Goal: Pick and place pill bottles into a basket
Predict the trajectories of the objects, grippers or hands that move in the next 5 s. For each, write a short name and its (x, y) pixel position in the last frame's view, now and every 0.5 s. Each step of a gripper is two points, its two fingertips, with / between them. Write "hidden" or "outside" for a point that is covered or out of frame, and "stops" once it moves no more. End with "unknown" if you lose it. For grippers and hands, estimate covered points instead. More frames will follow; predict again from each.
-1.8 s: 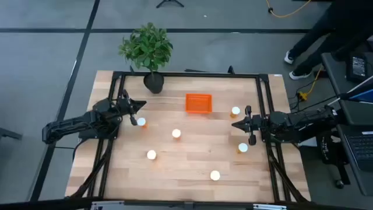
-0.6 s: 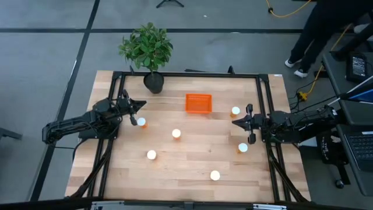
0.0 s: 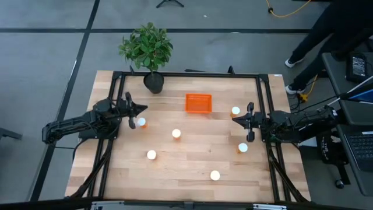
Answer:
robot's right gripper: (233, 119)/(233, 119) (233, 113)/(233, 113) (233, 111)/(233, 111) (232, 107)/(232, 107) (233, 107)/(233, 107) (231, 114)/(231, 113) (234, 116)/(234, 116) (234, 119)/(236, 115) (233, 122)/(237, 112) (238, 122)/(244, 114) (238, 121)/(244, 115)

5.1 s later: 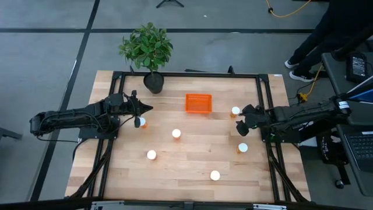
orange pill bottle with white cap: (235, 112) (235, 112) (234, 112) (233, 112) (233, 112) (233, 112) (232, 112) (229, 111) (225, 111) (220, 107) (214, 101)
robot's right gripper: (236, 122)/(243, 116) (234, 119)/(241, 112) (232, 117)/(239, 110) (230, 116)/(237, 109) (230, 115)/(236, 109) (231, 114)/(236, 109) (227, 113)/(232, 108) (223, 114)/(227, 108) (223, 116)/(225, 109) (219, 111)/(222, 104) (211, 104)/(214, 98)

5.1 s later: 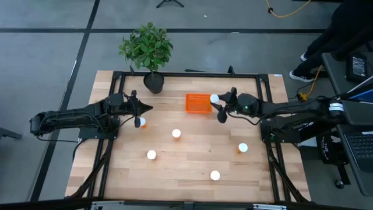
orange pill bottle with white cap: (213, 100) (209, 94) (207, 97) (206, 99) stops

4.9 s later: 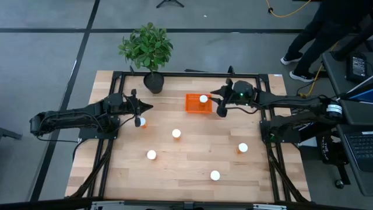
robot's left gripper: (153, 107)/(153, 107) (153, 106)/(153, 107) (153, 103)/(154, 110) (152, 101)/(154, 110) (151, 102)/(154, 110) (148, 110)/(151, 119) (143, 119)/(146, 128) (140, 123)/(143, 132) (137, 123)/(141, 131) (136, 122)/(142, 129) (137, 121)/(145, 126)
robot's right gripper: (209, 98)/(211, 94) (217, 99)/(217, 98) (218, 99)/(218, 99) (218, 99)/(218, 99) (218, 99)/(218, 99) (218, 101)/(218, 100) (218, 101)/(218, 101) (217, 106)/(217, 105) stops

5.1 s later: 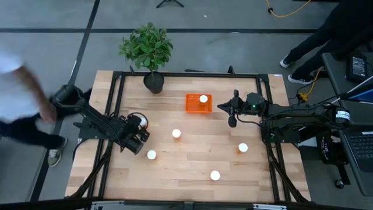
orange pill bottle with white cap: (143, 124) (144, 124) (144, 124) (144, 124) (150, 125) (157, 126) (168, 117) (179, 106) (188, 101) (193, 98) (194, 98)
robot's left gripper: (138, 121)/(145, 125) (139, 120)/(147, 124) (140, 120)/(146, 124) (141, 120)/(147, 124) (148, 122)/(153, 128) (154, 123)/(158, 130) (171, 115)/(173, 124) (181, 101)/(182, 109) (188, 97)/(189, 104) (194, 95)/(195, 102) (195, 94)/(196, 101)

